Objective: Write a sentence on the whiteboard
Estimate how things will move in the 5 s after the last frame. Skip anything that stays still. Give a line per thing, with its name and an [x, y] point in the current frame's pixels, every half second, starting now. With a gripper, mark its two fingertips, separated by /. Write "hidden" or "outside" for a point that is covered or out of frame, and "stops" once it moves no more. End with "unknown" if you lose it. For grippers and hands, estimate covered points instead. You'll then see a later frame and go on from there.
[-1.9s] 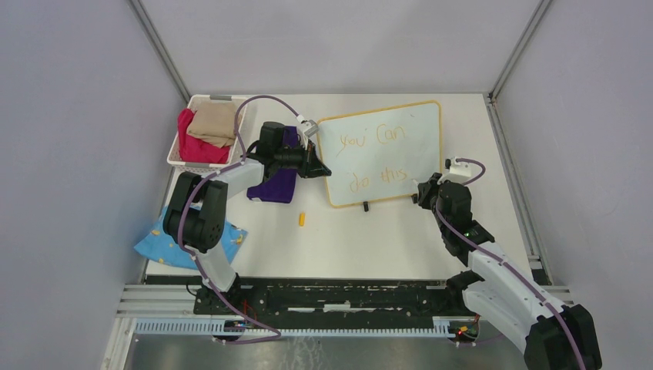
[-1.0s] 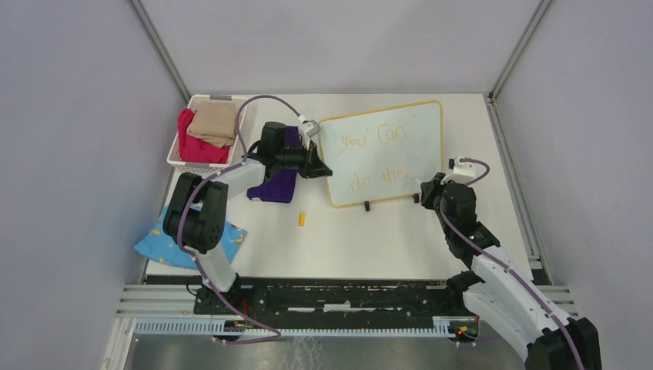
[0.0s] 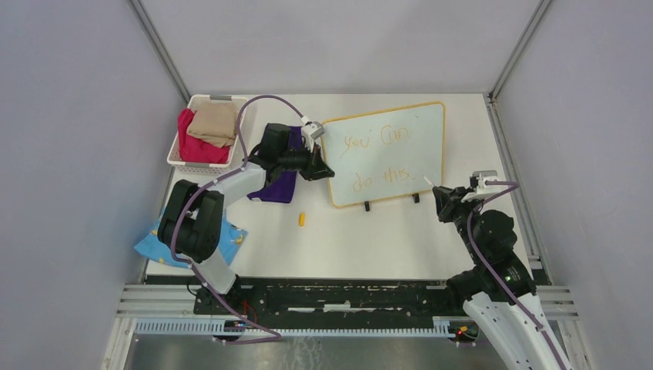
robot's left gripper: [331, 173]/[332, 173] [330, 173]/[331, 174] [323, 173]/[327, 176] [322, 171]/[326, 174] [324, 173]/[328, 176] [290, 153]/[303, 156] [263, 174]/[291, 166] [339, 216]/[369, 222] [347, 219]/[368, 223] [354, 208]/[368, 211] [350, 199]/[358, 200]

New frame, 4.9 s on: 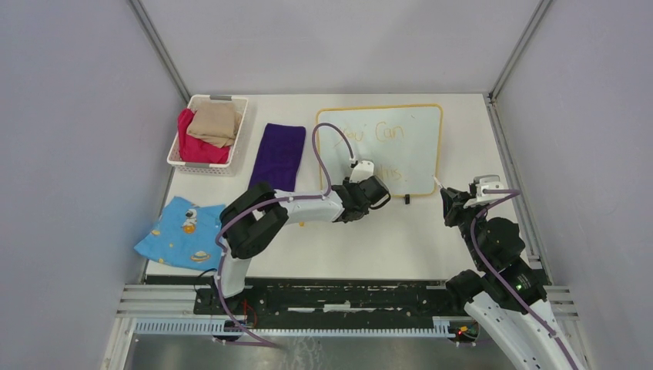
white marker pen: [444, 191] [439, 191] [434, 191] [430, 192] [428, 192] [428, 192] [428, 191] [428, 191] [428, 191] [426, 176] [420, 126]
orange marker cap: [302, 219] [302, 219] [302, 219] [302, 219] [302, 219] [302, 219] [302, 219] [302, 219] [300, 220] [295, 195] [297, 140]
robot's left gripper: [350, 200]/[359, 201] [327, 198]/[353, 202] [279, 189]/[311, 189] [262, 191]/[293, 190] [286, 205]/[310, 209] [294, 215]/[307, 217] [297, 217]/[306, 218] [299, 217]/[305, 218] [301, 217]/[301, 217] [295, 192]/[295, 192] [296, 138]/[296, 138]
robot's right gripper: [443, 188]/[445, 188] [442, 188]/[445, 187] [434, 188]/[437, 187] [428, 189]/[430, 189] [426, 189]/[428, 189] [426, 189]/[428, 188] [427, 189]/[429, 188] [427, 189]/[430, 188] [427, 189]/[430, 188] [424, 183]/[426, 183] [421, 129]/[423, 128]

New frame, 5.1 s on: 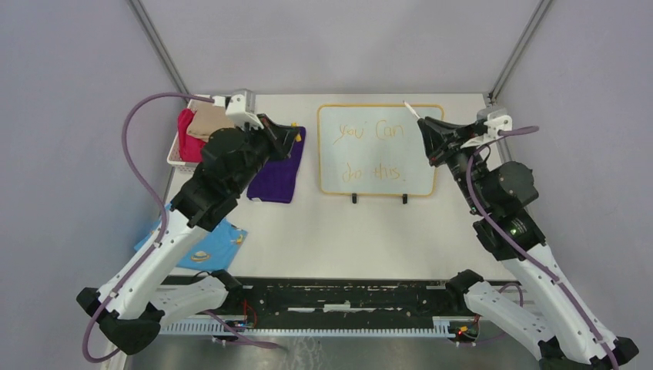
white marker pen: [419, 120] [405, 93] [393, 150] [387, 152] [378, 154] [371, 155] stops
orange marker cap: [297, 133] [320, 92] [314, 96] [323, 98] [335, 106] [337, 108] [339, 111] [342, 115] [343, 117] [345, 119] [349, 121]
robot's left gripper: [296, 128]/[296, 128] [320, 87]/[320, 87] [313, 92]/[313, 92] [328, 94]/[328, 94] [336, 104]/[336, 104] [334, 105]/[334, 105] [337, 107]/[337, 107] [341, 111]/[341, 111] [342, 112]/[342, 112] [344, 114]/[344, 114] [347, 117]/[347, 117]
robot's right gripper: [422, 118]/[425, 117] [410, 93]/[413, 92] [393, 151]/[395, 150] [387, 148]/[390, 146] [381, 153]/[384, 151] [371, 157]/[374, 155] [372, 154]/[375, 152] stops

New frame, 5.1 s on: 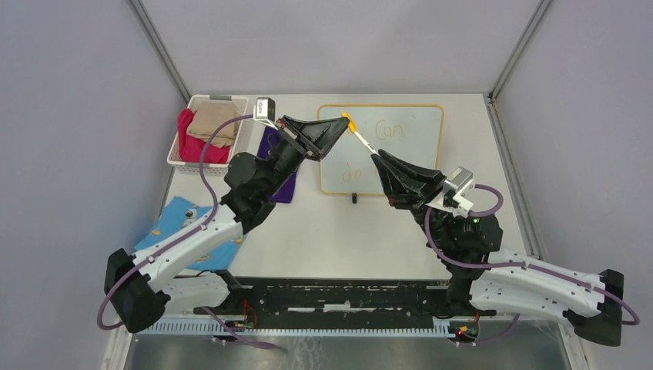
orange marker cap: [349, 122] [353, 125] [357, 127] [360, 127] [365, 126] [367, 124] [366, 124] [364, 124] [362, 128] [361, 133] [357, 139]
robot's left gripper: [348, 118]/[348, 118] [352, 121]/[352, 121] [357, 124]/[357, 124] [360, 125]/[360, 125] [362, 125]/[362, 125] [369, 123]/[369, 123] [370, 123]/[370, 123] [367, 123]/[367, 123] [381, 159]/[383, 157] [353, 133]/[355, 131] [357, 131]/[358, 132]

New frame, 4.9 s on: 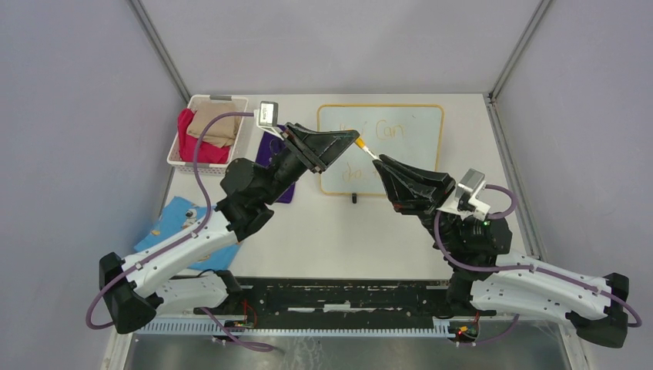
white marker pen: [379, 160] [377, 160] [379, 158] [380, 153] [373, 151] [367, 155] [366, 159] [366, 160] [365, 159] [365, 161] [354, 180]
orange marker cap: [357, 139] [355, 139] [359, 136] [362, 131] [354, 131] [346, 134] [345, 138] [345, 140] [344, 139] [344, 141] [339, 158]
robot's left gripper: [357, 132]/[358, 132] [359, 131]/[359, 131] [365, 130]/[365, 130] [368, 125]/[368, 125] [368, 138]/[368, 138] [357, 144]/[358, 145] [355, 141]/[355, 141] [355, 138]/[355, 138] [359, 142]/[359, 142] [360, 143]/[360, 143] [351, 160]/[352, 160]
robot's right gripper: [377, 158]/[379, 156] [374, 159]/[376, 156] [376, 154]/[378, 152] [378, 149]/[381, 147] [373, 148]/[376, 146] [369, 154]/[372, 151] [366, 158]/[368, 156] [364, 158]/[367, 156] [365, 158]/[367, 156] [365, 159]/[367, 157] [360, 175]/[376, 157]

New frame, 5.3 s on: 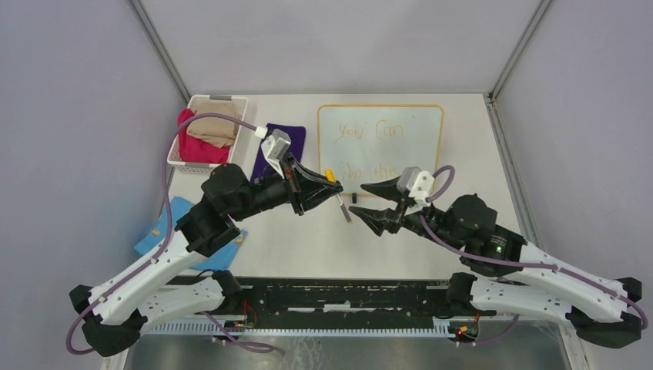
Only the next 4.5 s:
white marker pen: [340, 201] [343, 209] [344, 213] hidden hidden [362, 211] [362, 213] [363, 214] [363, 211] [361, 208]
orange marker cap: [331, 177] [337, 187] [338, 189] hidden hidden [345, 196] stops
robot's left gripper: [341, 183]/[342, 185] [345, 193]/[346, 195] [346, 196]/[347, 198] [329, 179]/[347, 197] [274, 154]/[305, 164] [309, 177]/[332, 189] [342, 186]/[352, 195] [351, 191]/[353, 193] [354, 192]/[359, 196] [295, 159]/[319, 169]
robot's right gripper: [349, 205]/[360, 185] [338, 216]/[344, 202] [334, 212]/[337, 206] [344, 207]/[344, 207] [363, 214]/[363, 214] [357, 211]/[357, 211] [349, 211]/[349, 211] [349, 211]/[349, 211] [355, 210]/[355, 210] [359, 205]/[359, 205]

